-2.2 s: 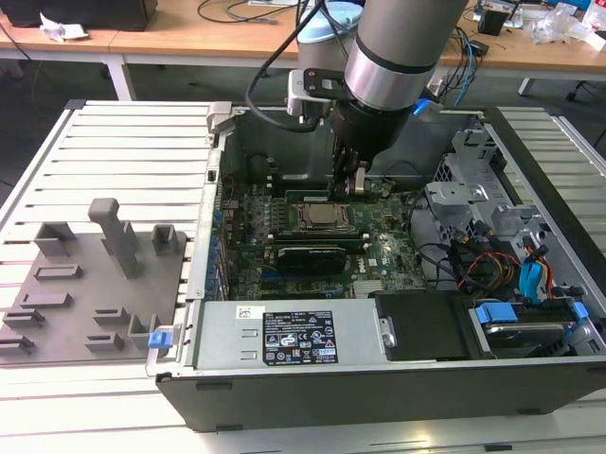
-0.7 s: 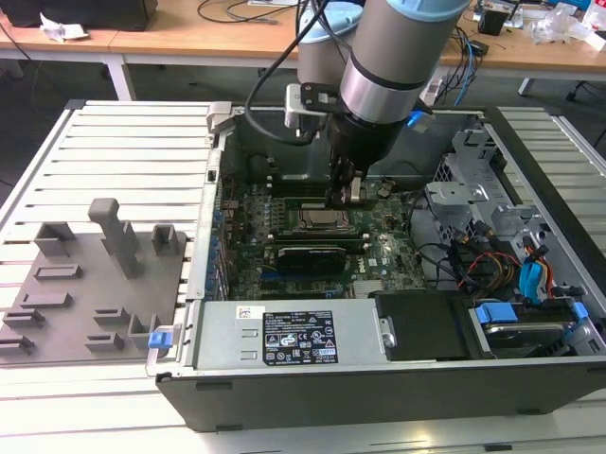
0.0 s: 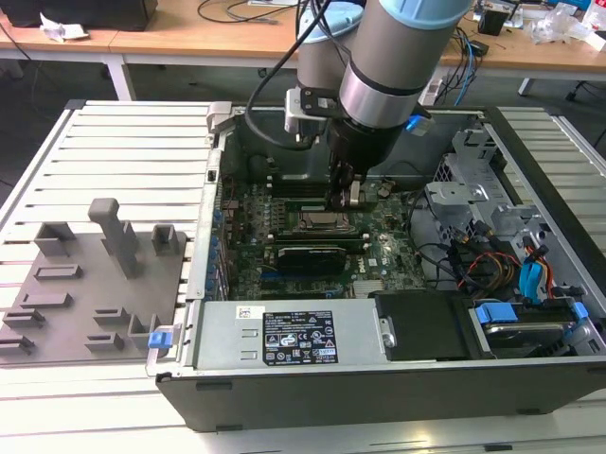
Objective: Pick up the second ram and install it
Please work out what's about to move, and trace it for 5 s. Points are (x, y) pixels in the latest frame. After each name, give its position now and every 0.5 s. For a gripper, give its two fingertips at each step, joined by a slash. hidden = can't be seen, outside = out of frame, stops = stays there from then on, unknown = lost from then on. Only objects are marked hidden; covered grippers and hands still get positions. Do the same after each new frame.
green RAM stick: (329, 206) (328, 210) (327, 212) (327, 214) (326, 218) (325, 222) (324, 226) (323, 230) stops
robot gripper: (333, 209)/(333, 202) (333, 212)/(333, 206) (332, 215)/(332, 208) (331, 217)/(331, 210) (330, 220)/(330, 213) (328, 223)/(328, 217) (326, 227)/(326, 220) (325, 230)/(325, 223) stops

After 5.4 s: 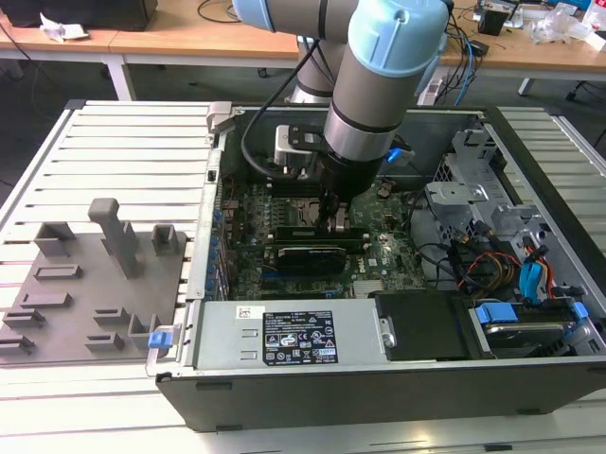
robot gripper: (322, 233)/(322, 226) (322, 232)/(322, 226) (322, 231)/(322, 224) (321, 232)/(321, 226) (321, 232)/(321, 226) (322, 226)/(322, 218) (323, 220)/(323, 211) (324, 213)/(324, 204) (327, 211)/(328, 202) (332, 212)/(333, 203) (338, 213)/(339, 205)

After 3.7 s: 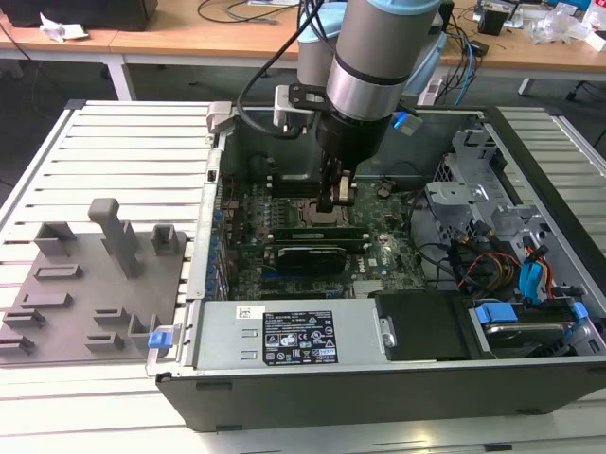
robot gripper: (324, 211)/(325, 201) (329, 212)/(330, 203) (335, 213)/(335, 204) (340, 214)/(341, 205) (357, 223)/(357, 215) (357, 230)/(357, 223) (350, 231)/(350, 223) (342, 230)/(342, 222) (338, 229)/(338, 221) (333, 228)/(334, 220) (329, 227)/(330, 220)

